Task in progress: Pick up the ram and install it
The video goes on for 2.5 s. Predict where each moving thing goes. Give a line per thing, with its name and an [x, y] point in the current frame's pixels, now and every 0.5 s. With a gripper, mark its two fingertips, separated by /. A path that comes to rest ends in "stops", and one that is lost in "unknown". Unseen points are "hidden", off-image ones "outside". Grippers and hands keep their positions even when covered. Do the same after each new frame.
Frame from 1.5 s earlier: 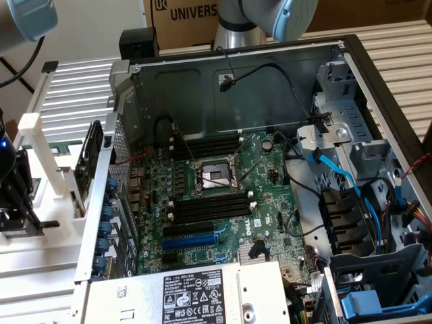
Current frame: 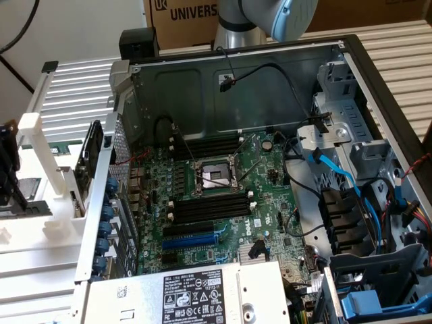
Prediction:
green RAM stick: [9, 212] [6, 198] [3, 184] [4, 165] [9, 144] [20, 126]
black robot gripper: [20, 213]/[22, 208] [15, 200]/[17, 195] [9, 187]/[12, 182] [9, 168]/[11, 163] [14, 146]/[16, 142] [25, 129]/[27, 124]

